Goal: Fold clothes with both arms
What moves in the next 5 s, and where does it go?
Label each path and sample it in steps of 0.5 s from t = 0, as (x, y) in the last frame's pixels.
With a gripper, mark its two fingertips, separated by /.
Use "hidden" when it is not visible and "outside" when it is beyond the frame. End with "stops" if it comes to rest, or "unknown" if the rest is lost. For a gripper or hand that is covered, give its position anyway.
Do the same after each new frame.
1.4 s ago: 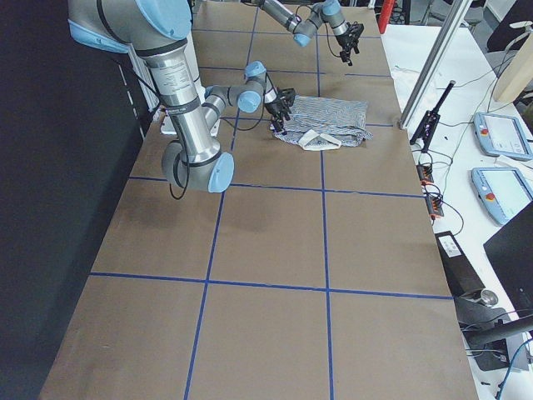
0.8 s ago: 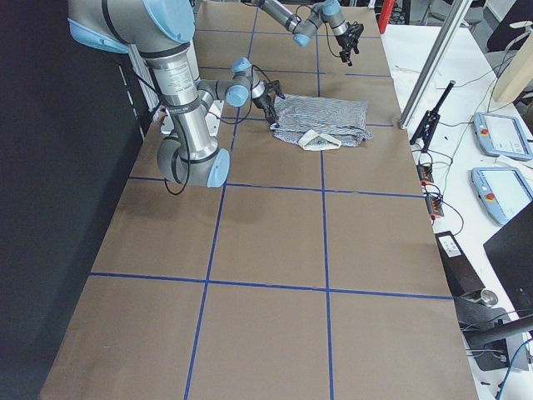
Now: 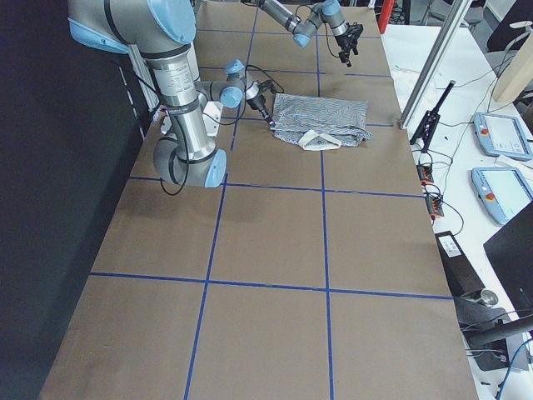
robot's left gripper: (355, 58)/(349, 69) (355, 58)/(349, 69) (353, 61)/(347, 71) (349, 62)/(343, 72) (349, 62)/(342, 72) (348, 63)/(342, 73) (346, 64)/(340, 74) (327, 71)/(323, 77) (295, 88)/(293, 92) (286, 96)/(286, 100) (282, 99)/(282, 103)
robot's right gripper: (273, 124)/(274, 126) (275, 119)/(275, 119) (281, 105)/(281, 105) (290, 101)/(290, 101) (290, 106)/(290, 106) (274, 117)/(274, 117) (275, 114)/(274, 123) (284, 106)/(281, 124) (289, 107)/(285, 125) stops

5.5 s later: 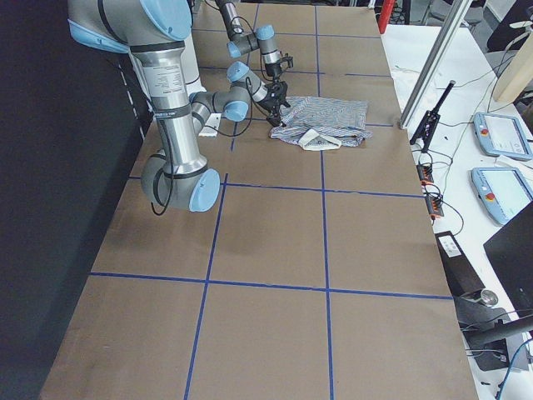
striped shirt with white collar: (321, 122) (319, 119) (318, 118) (316, 117) (316, 117) (316, 117) (316, 117) (316, 117) (307, 114) (299, 112) (294, 111)
robot's left gripper: (281, 101)/(281, 102) (279, 95)/(279, 95) (277, 92)/(277, 92) (277, 92)/(277, 92) (277, 92)/(277, 92) (277, 92)/(277, 92) (277, 92)/(277, 92) (277, 92)/(277, 92) (277, 92)/(277, 92) (269, 77)/(269, 77) (261, 63)/(261, 64)
robot's right gripper: (289, 109)/(286, 126) (289, 112)/(284, 130) (288, 118)/(282, 133) (286, 118)/(278, 130) (280, 120)/(272, 131) (278, 123)/(271, 132) (275, 124)/(267, 133) (272, 128)/(270, 131) (273, 127)/(272, 127) (266, 118)/(266, 119) (252, 109)/(252, 109)

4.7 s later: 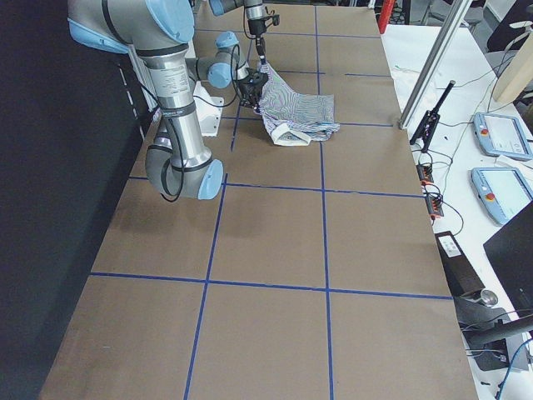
striped shirt with white collar: (295, 111) (294, 112) (294, 113) (293, 114) (295, 116) (297, 118) (297, 118) (297, 118) (298, 119) (301, 120) (305, 122)
robot's left gripper: (264, 66)/(264, 66) (263, 69)/(263, 69) (277, 72)/(277, 72) (295, 76)/(295, 76) (308, 86)/(308, 86) (309, 90)/(309, 90) (314, 80)/(312, 85) (318, 69)/(313, 77) stops
robot's right gripper: (259, 111)/(258, 112) (257, 110)/(256, 110) (280, 111)/(280, 111) (301, 116)/(301, 116) (309, 125)/(309, 125) (311, 130)/(310, 130) (316, 120)/(312, 127) (308, 110)/(302, 123) (299, 120)/(296, 131) (310, 126)/(307, 136) (334, 133)/(332, 143)

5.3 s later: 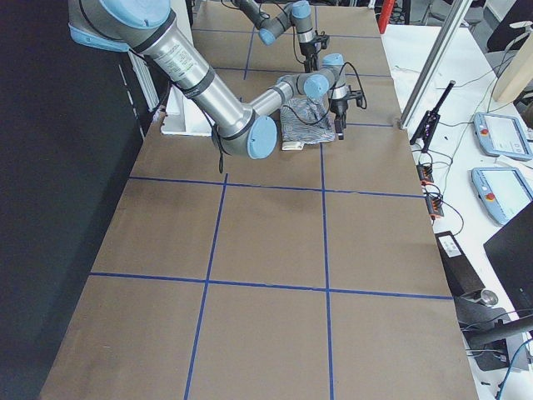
robot's left gripper: (315, 74)/(311, 82) (307, 88)/(304, 97) (304, 95)/(301, 105) (318, 91)/(316, 102) (339, 75)/(337, 87) (334, 63)/(329, 73) (323, 23)/(314, 34) (313, 1)/(304, 11) outside outside outside
robot's right gripper: (343, 129)/(341, 140) (346, 124)/(344, 136) (346, 126)/(344, 137) (345, 126)/(343, 138) (343, 131)/(342, 142) (341, 138)/(343, 151) (326, 177)/(334, 195) (294, 229)/(303, 253) (257, 268)/(258, 297) (250, 271)/(249, 302) (251, 271)/(249, 301)

